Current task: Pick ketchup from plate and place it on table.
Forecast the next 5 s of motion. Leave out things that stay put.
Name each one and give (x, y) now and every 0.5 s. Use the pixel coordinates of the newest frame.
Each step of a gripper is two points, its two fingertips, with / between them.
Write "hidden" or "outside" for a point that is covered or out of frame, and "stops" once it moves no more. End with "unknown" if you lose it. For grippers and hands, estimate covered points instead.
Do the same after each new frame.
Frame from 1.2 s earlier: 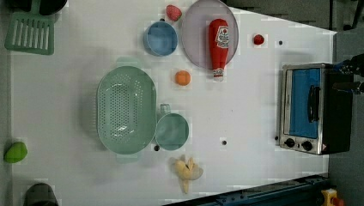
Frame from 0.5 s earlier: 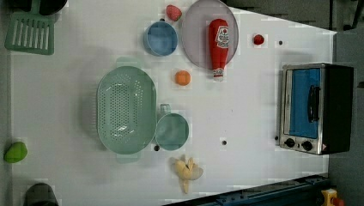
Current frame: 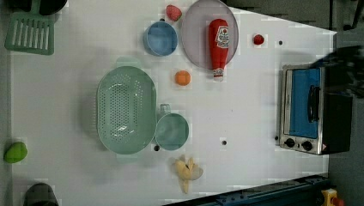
red plush ketchup bottle: (219, 47) (219, 47) (219, 47) (219, 46) (220, 45) (222, 45) (234, 47) (288, 54) (285, 78) (265, 105) (244, 118)
black robot gripper: (309, 65)/(320, 89) (260, 61)/(278, 77) (232, 51)/(250, 61) (221, 47)/(238, 53) (219, 45)/(233, 50) (217, 43)/(228, 46) (229, 44)/(240, 48) (282, 48)/(294, 54) (279, 72)/(290, 78) (259, 100)/(270, 105) (241, 112)/(254, 116)

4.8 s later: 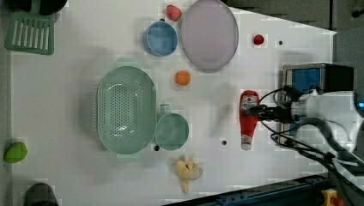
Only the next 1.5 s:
red plush ketchup bottle: (249, 117) (237, 120) (234, 121) (234, 121)
black robot gripper: (243, 113)/(254, 116) (237, 110)/(252, 116) (268, 99)/(286, 110) (338, 90)/(350, 107)

